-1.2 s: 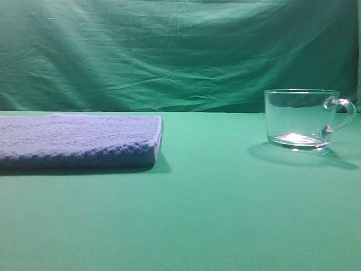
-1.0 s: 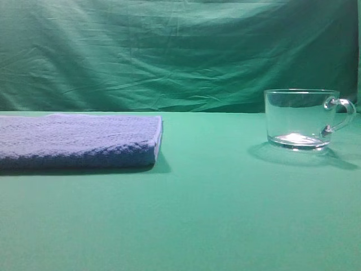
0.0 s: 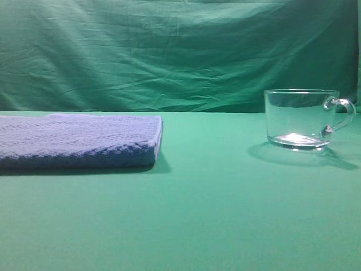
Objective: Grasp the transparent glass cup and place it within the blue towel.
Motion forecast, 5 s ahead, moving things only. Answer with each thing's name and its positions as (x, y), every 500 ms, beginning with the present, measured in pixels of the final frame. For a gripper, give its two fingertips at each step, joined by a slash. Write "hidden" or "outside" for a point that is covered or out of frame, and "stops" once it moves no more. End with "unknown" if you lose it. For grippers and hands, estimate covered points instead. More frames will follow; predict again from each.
transparent glass cup: (306, 119) (306, 119) (306, 119) (306, 119) (306, 119) (304, 118) (296, 117) (265, 101) (157, 57) (85, 76) (51, 108)
black robot gripper: outside outside outside outside outside outside (312, 126)/(339, 122) (291, 101)/(303, 99) (176, 51)/(189, 52) (98, 73)/(120, 72) (60, 110)/(90, 106)

